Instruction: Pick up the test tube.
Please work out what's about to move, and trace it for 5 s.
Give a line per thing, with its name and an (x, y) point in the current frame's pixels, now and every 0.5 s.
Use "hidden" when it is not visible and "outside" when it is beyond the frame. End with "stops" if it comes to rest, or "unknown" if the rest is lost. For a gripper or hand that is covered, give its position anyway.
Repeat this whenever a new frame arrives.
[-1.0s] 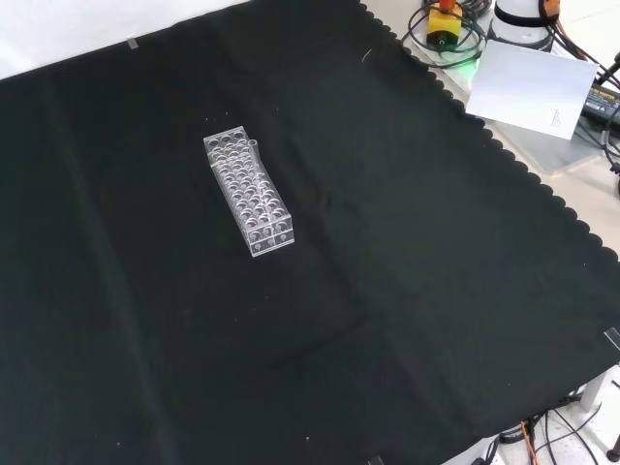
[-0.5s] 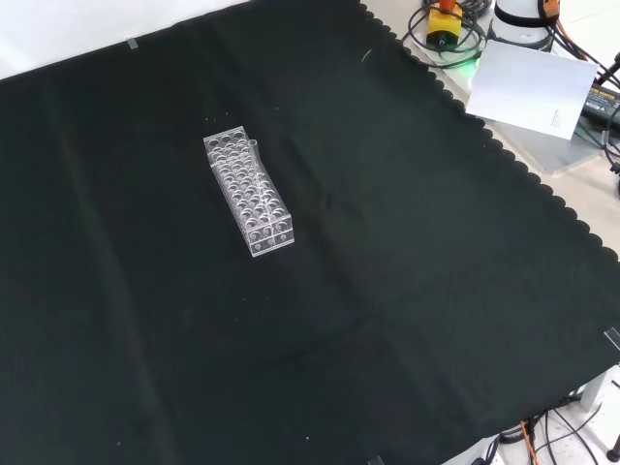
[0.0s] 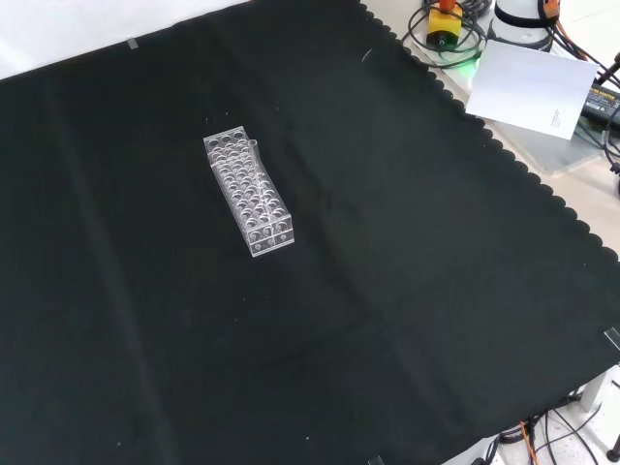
robot's hand: outside outside (272, 0) (251, 35) (242, 74) (234, 102) (235, 125) (247, 133) (261, 141) (266, 151) (265, 153)

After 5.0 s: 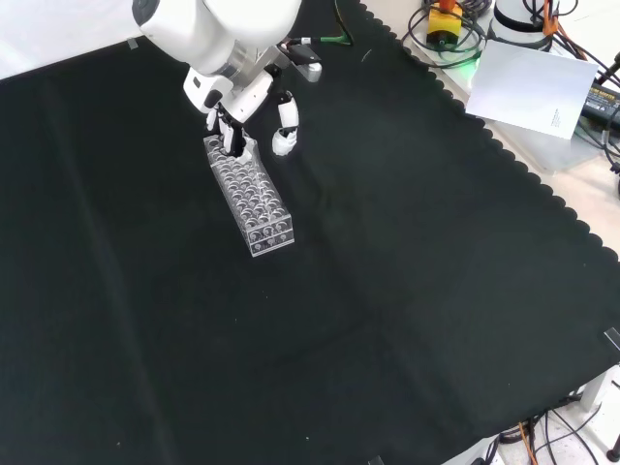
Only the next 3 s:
clear test tube: (258, 171) (257, 171) (256, 171) (256, 166) (257, 155) (255, 145) (250, 139)
robot's hand: (265, 153) (263, 156) (257, 147) (256, 142) (259, 130) (259, 117) (256, 109)

